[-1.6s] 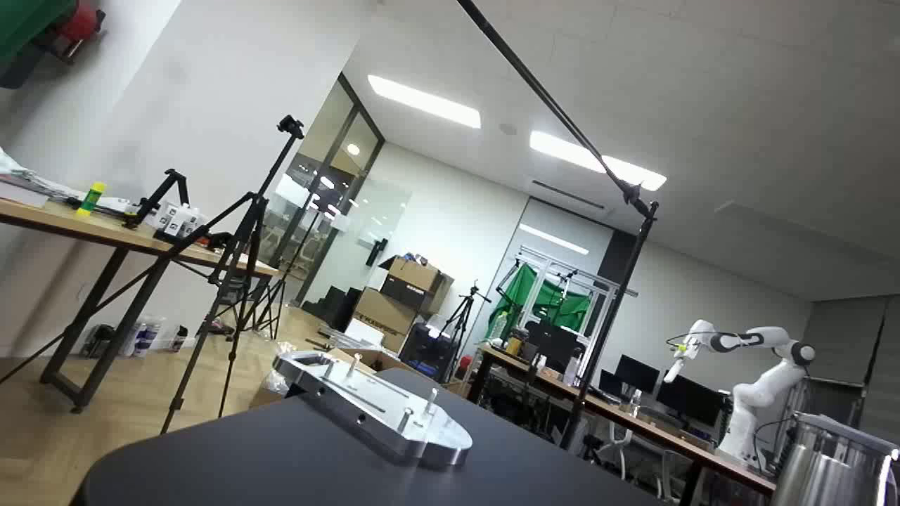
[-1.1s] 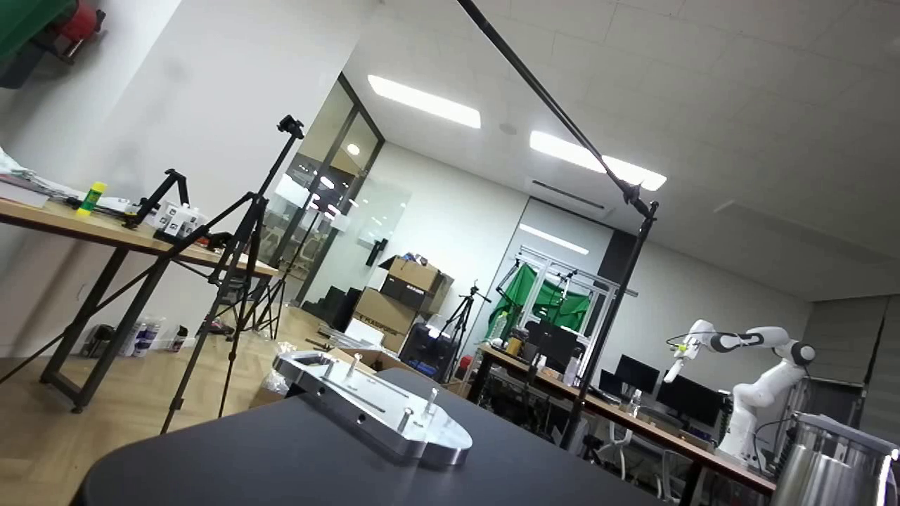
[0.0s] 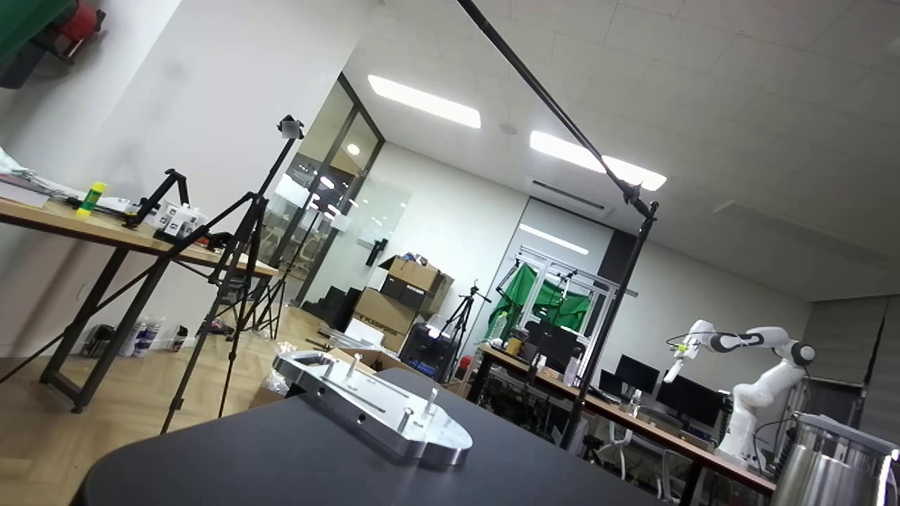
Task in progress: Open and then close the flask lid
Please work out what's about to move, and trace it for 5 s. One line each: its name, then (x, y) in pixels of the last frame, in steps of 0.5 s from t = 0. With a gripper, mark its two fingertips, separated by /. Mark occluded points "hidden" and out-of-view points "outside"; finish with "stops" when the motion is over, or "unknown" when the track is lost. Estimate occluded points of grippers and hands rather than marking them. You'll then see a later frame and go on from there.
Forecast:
gripper: outside outside outside/(884, 331) (880, 334)/(875, 333) (860, 346)/(859, 345) (846, 383)/(845, 383) (839, 410)/(838, 410) (827, 420)/(826, 420) (826, 423)/(825, 422) (826, 421)/(825, 421) (822, 357)/(821, 357)

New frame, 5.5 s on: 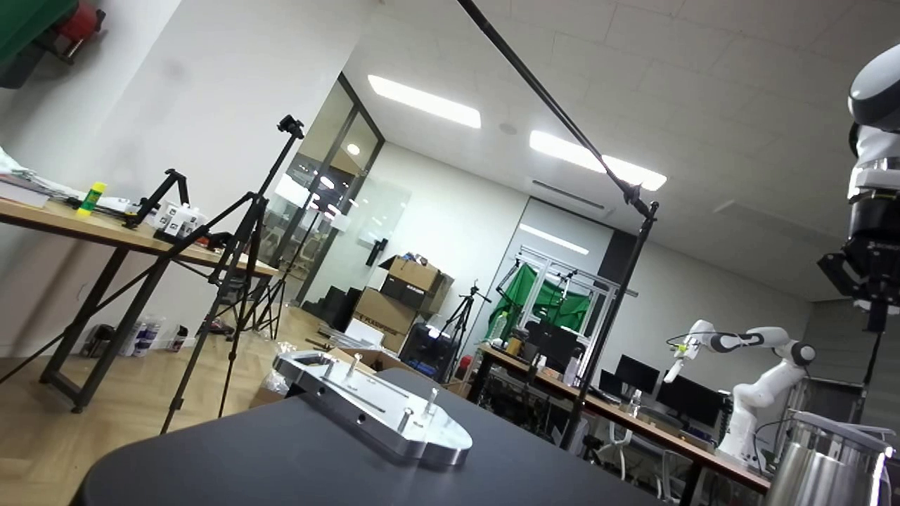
gripper: (870, 333)/(869, 333) outside outside outside outside outside (881, 407)/(880, 407) (873, 421)/(872, 421) (878, 438)/(877, 437) (883, 440)/(882, 440) (873, 437)/(872, 436)

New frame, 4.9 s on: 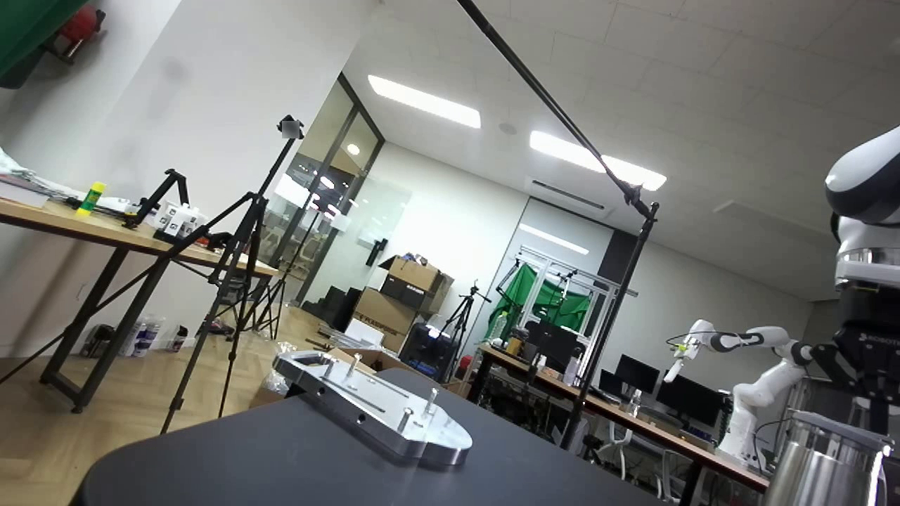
gray flask lid: (840, 427) (834, 425) (823, 421) stops
gripper: (874, 437)/(873, 437) (868, 435)/(867, 435) (850, 432)/(849, 431) (848, 428)/(847, 427) (838, 376)/(838, 376) (801, 388)/(800, 387) (795, 409)/(795, 408) (800, 414)/(799, 413) (796, 406)/(795, 406) (809, 328)/(806, 327) (870, 380)/(808, 360)

